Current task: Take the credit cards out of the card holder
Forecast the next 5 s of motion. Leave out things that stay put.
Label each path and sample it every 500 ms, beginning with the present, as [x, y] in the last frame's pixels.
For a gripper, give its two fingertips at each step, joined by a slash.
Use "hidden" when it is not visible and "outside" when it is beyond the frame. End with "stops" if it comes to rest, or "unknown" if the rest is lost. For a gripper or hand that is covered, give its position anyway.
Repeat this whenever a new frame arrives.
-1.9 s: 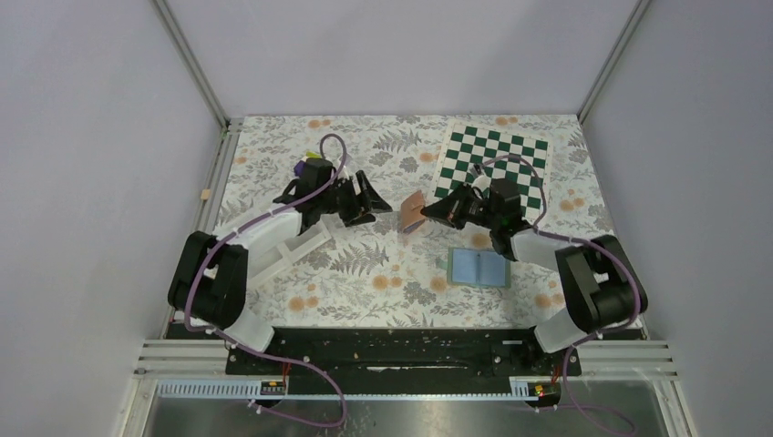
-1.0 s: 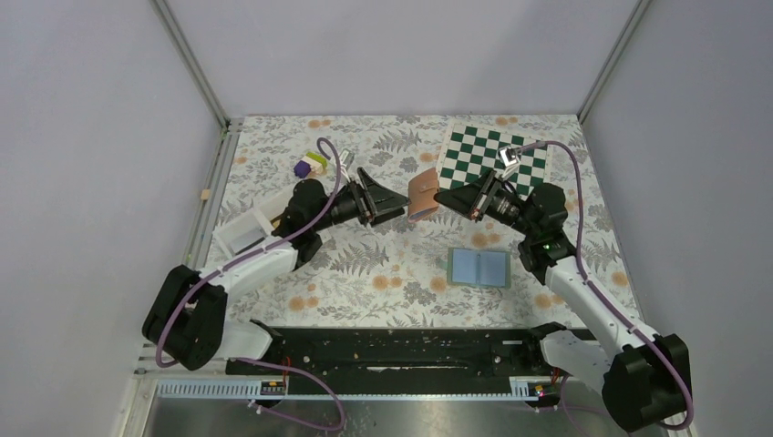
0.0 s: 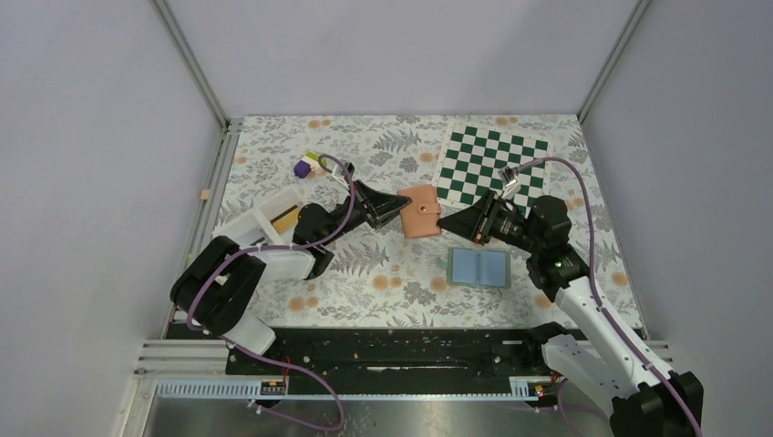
brown leather card holder: [419, 211] [406, 227] [399, 235] [400, 237] [403, 238] [406, 244] [397, 244] [394, 244] [394, 246] [395, 250] [406, 250]
robot's left gripper: [412, 199]/[412, 199] [398, 215]/[398, 214] [391, 223]/[391, 223] [394, 226]/[394, 225] [398, 226]/[398, 226] [399, 233]/[399, 232] [388, 231]/[389, 231] [388, 226]/[389, 227] [389, 232]/[389, 232] [391, 235]/[391, 235] [388, 227]/[394, 236]
robot's right gripper: [439, 221]/[441, 223] [441, 224]/[452, 223] [405, 241]/[419, 237] [401, 242]/[415, 237] [404, 240]/[418, 235] [415, 230]/[415, 230] [431, 236]/[431, 236] [423, 240]/[443, 232] [421, 252]/[427, 245] [413, 255]/[417, 249] [421, 256]/[421, 256]

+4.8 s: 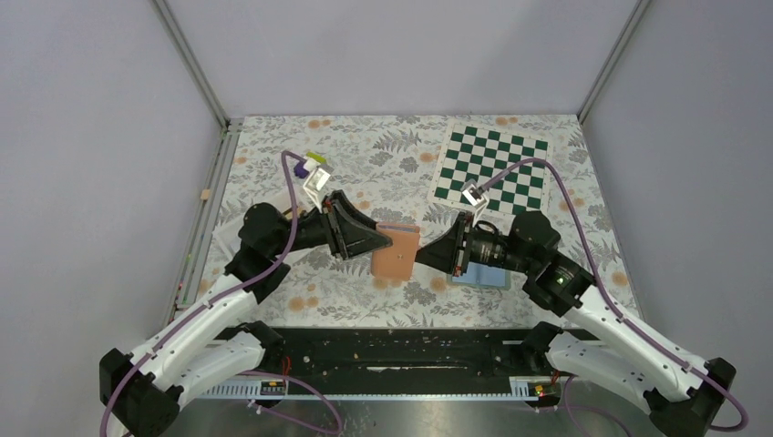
brown leather card holder: [395, 251] [430, 248] [439, 242] [424, 237] [433, 254] [424, 252] [414, 273] [411, 298] [407, 312] [409, 315] [423, 314]
robot's left gripper: [392, 232]/[392, 238] [379, 232]/[391, 239] [378, 238]/[392, 244] [376, 232]/[384, 242] [386, 224]/[384, 239] [393, 237]/[387, 250] [379, 237]/[381, 258] [402, 233]/[394, 273] [430, 257]/[410, 291] [421, 268]/[389, 304] [440, 261]/[415, 299]
robot's right gripper: [413, 255]/[413, 255] [447, 254]/[447, 254] [457, 255]/[457, 255] [449, 257]/[449, 257] [443, 263]/[443, 263] [439, 262]/[439, 261] [417, 277]/[417, 276] [419, 298]/[419, 297] [424, 313]/[423, 312] [431, 313]/[431, 313] [434, 317]/[434, 317]

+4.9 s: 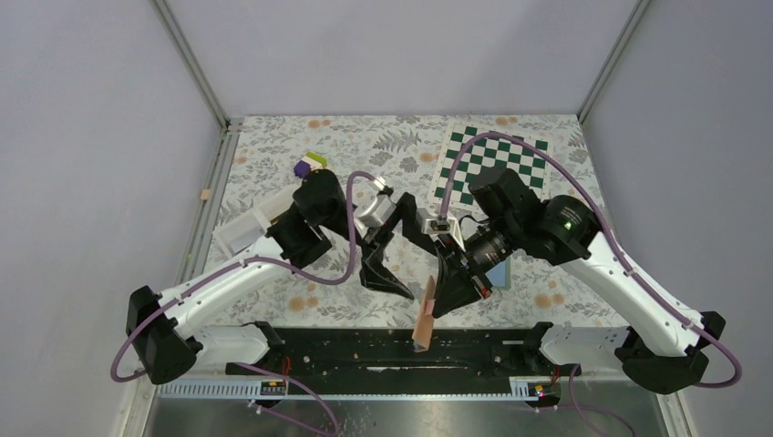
brown leather card holder: [424, 314] [416, 318] [407, 317] [413, 280] [405, 239] [388, 221] [389, 214] [391, 210] [402, 215] stops
robot's left gripper: [440, 256]/[416, 295] [432, 282]/[405, 310] [418, 299]/[402, 313] [420, 267]/[420, 267] [391, 214]/[391, 214] [382, 200]/[382, 200] [378, 193]/[378, 193] [376, 190]/[376, 190] [386, 194]/[386, 194] stops
robot's right gripper: [433, 317]/[433, 317] [436, 309]/[436, 309] [434, 299]/[434, 299] [438, 297]/[435, 269] [436, 273]/[449, 252] [422, 253]/[432, 247] [414, 243]/[420, 241] [409, 239]/[411, 236] [421, 237]/[418, 231] stops

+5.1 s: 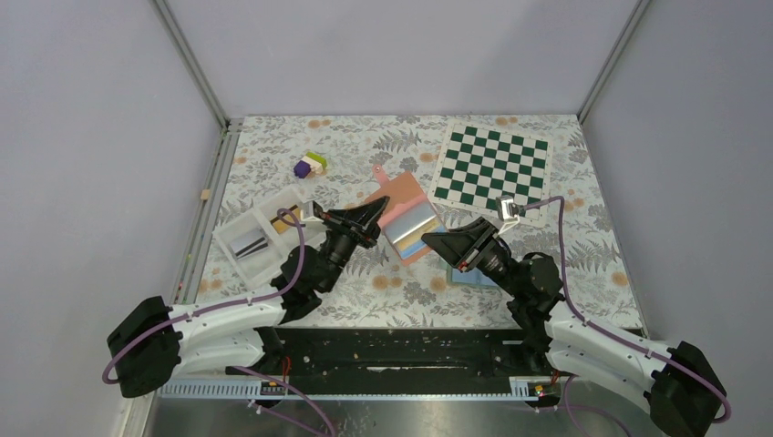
brown leather card holder: [407, 217] [415, 217] [440, 233] [441, 247] [438, 252] [434, 257] [421, 264] [416, 272] [415, 278] [415, 283] [416, 289]
gold credit card: [415, 233] [423, 231] [444, 238] [446, 252] [444, 257] [442, 264] [428, 272] [422, 281] [420, 290] [419, 294] [421, 299]
robot's left gripper: [388, 198]/[388, 198] [395, 204]/[386, 196] [373, 219]/[386, 221] [398, 228]/[410, 253] [436, 259]/[438, 272] [417, 251]/[422, 267] [418, 263]/[418, 282] [413, 268]/[409, 287] [411, 279]/[406, 289] [411, 282]/[406, 294] [414, 288]/[414, 288]
robot's right gripper: [424, 234]/[423, 232] [433, 234]/[433, 234] [455, 244]/[455, 244] [458, 258]/[459, 258] [453, 257]/[453, 257] [455, 267]/[455, 267] [440, 274]/[440, 274] [435, 284]/[435, 284] [433, 292]/[433, 291] [433, 294]/[433, 294] [435, 300]/[435, 300]

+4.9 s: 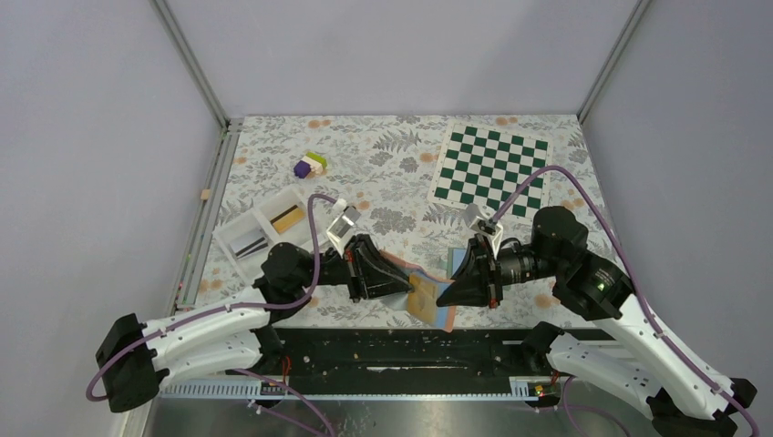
brown leather card holder: [417, 289] [412, 290] [413, 292] [425, 269] [446, 252] [450, 249] [451, 249] [452, 249] [451, 250] [450, 249] [448, 245]
gold credit card: [422, 299] [417, 300] [401, 295] [382, 261] [335, 220] [302, 215] hidden hidden hidden hidden [290, 205]
robot's left gripper: [415, 287]/[415, 287] [405, 293]/[405, 293] [391, 286]/[391, 286] [371, 253]/[371, 253] [331, 206]/[331, 206] [266, 221]/[266, 221] [281, 216]/[281, 216] [279, 227]/[279, 227] [280, 220]/[280, 220] [284, 214]/[284, 214] [285, 208]/[283, 200]
robot's right gripper: [435, 300]/[434, 300] [434, 298]/[434, 298] [438, 298]/[438, 298] [446, 278]/[446, 278] [471, 259]/[471, 259] [471, 258]/[471, 258] [468, 254]/[468, 254] [472, 254]/[472, 254] [472, 256]/[472, 255] [470, 252]/[470, 252] [466, 248]/[466, 248]

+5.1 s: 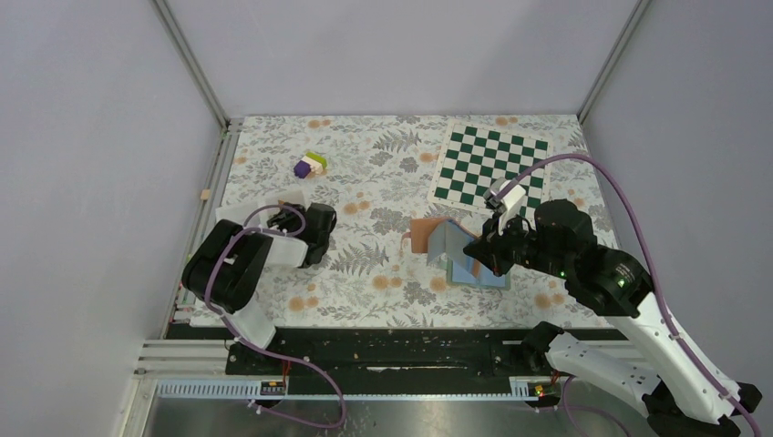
gold credit card: [290, 205] [291, 206] [291, 210] [290, 215] [290, 216] [290, 216] stops
robot's left gripper: [286, 213]/[284, 206] [284, 216]/[284, 216] [275, 221]/[274, 216] [255, 205]/[254, 189] [276, 191]/[281, 185] [288, 201]/[293, 198] [282, 207]/[290, 200] [289, 208]/[295, 201] [289, 212]/[293, 207] [286, 212]/[287, 212] [288, 234]/[288, 234]

